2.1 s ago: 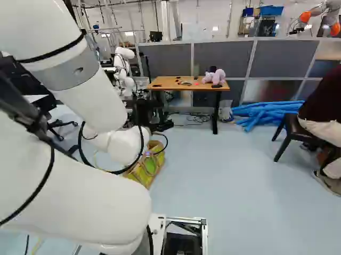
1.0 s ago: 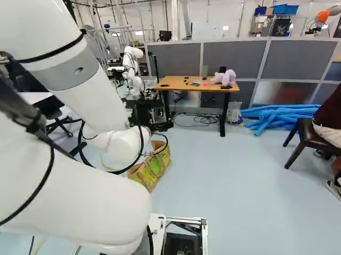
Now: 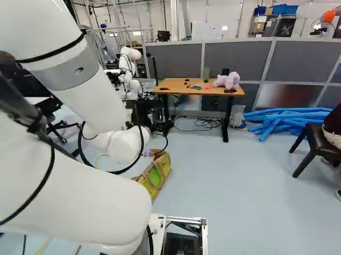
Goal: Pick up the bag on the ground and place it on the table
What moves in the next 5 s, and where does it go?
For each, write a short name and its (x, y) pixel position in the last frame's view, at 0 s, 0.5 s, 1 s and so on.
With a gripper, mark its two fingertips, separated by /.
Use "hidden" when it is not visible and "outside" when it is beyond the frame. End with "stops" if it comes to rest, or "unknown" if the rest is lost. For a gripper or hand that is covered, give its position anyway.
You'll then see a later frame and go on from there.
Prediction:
yellow-green tote bag: (152, 176) (155, 182) stops
black two-finger gripper: (109, 150)/(148, 148) (110, 149)/(148, 147) (112, 146)/(149, 144) (114, 141)/(150, 139) (117, 139)/(152, 136) (120, 141)/(154, 139) (124, 146)/(156, 144) (127, 151)/(157, 149) (129, 153)/(157, 152) (132, 156)/(158, 155) (134, 159)/(159, 158)

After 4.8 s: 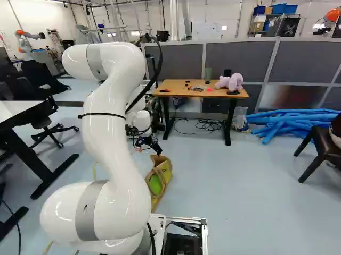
black two-finger gripper: (133, 158)/(159, 156) (136, 162)/(160, 160) (137, 165)/(160, 164) (138, 169)/(160, 167) (139, 171)/(161, 170) (140, 174)/(162, 172) (142, 176)/(162, 175) (143, 179)/(162, 177) (144, 181)/(164, 179) (146, 183)/(164, 181) (151, 181)/(161, 180)

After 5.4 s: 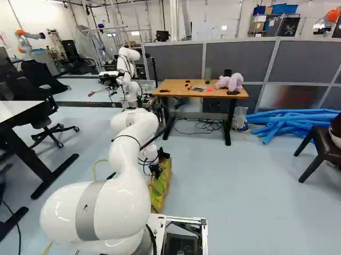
yellow-green tote bag: (157, 185) (156, 183) (156, 181) (156, 179) (156, 176) (155, 172) (155, 167) (154, 162) (154, 157) (153, 153) (153, 151)
black two-finger gripper: (155, 179)/(158, 178) (154, 177)/(157, 176) (154, 174)/(157, 174) (154, 172)/(157, 171) (154, 168)/(156, 168) (153, 164)/(156, 164) (153, 159)/(156, 159) (154, 154)/(156, 153) (154, 149)/(157, 148) (155, 146)/(158, 145) (155, 143)/(158, 143)

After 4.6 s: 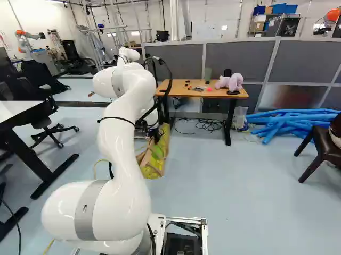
yellow-green tote bag: (153, 152) (153, 150) (153, 149) (153, 148) (152, 146) (151, 144) (149, 142) (148, 139) (146, 135) (144, 131) (143, 126)
black two-finger gripper: (155, 145)/(158, 145) (156, 143)/(158, 142) (156, 141)/(158, 141) (156, 139)/(158, 139) (155, 137)/(158, 136) (154, 134)/(157, 134) (152, 131)/(155, 131) (151, 128)/(154, 128) (149, 124)/(153, 124) (148, 120)/(151, 119) (147, 115)/(150, 115)

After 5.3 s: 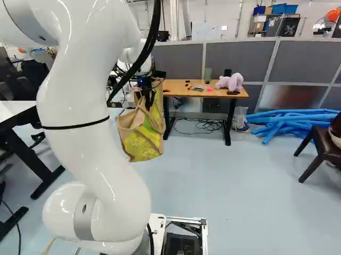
yellow-green tote bag: (142, 123) (141, 117) (139, 111) (137, 106) (134, 102) (131, 99) stops
black two-finger gripper: (147, 112)/(150, 111) (146, 106)/(149, 105) (145, 99)/(148, 99) (144, 93)/(147, 93) (142, 87)/(145, 87) (141, 82)/(144, 82) stops

